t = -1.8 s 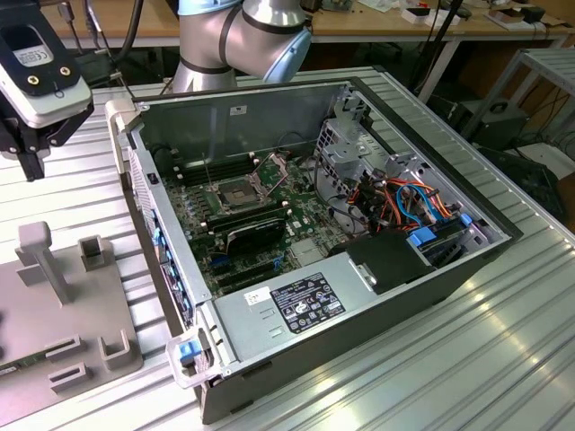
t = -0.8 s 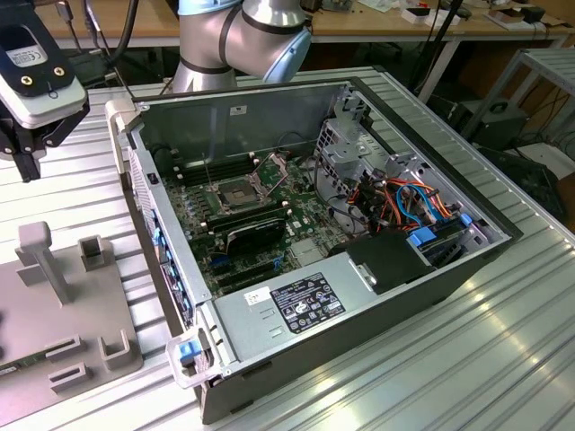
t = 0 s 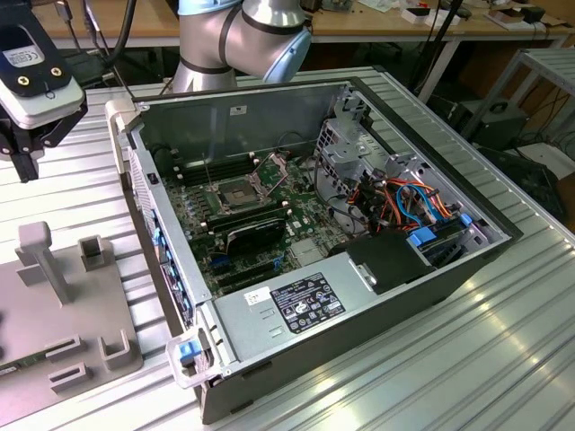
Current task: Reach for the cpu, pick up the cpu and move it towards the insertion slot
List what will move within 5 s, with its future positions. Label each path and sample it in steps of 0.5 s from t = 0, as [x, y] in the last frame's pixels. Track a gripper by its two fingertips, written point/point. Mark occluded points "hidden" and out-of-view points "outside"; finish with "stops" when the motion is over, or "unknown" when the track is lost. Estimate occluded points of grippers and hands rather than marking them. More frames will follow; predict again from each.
gripper: [28, 173]/[28, 173] [26, 173]/[26, 174] [25, 174]/[24, 174] [24, 174]/[23, 174] [23, 174]/[22, 174] [21, 174]/[20, 174] [18, 175]/[17, 175] [14, 176]/[14, 176] [3, 177]/[2, 177] outside outside

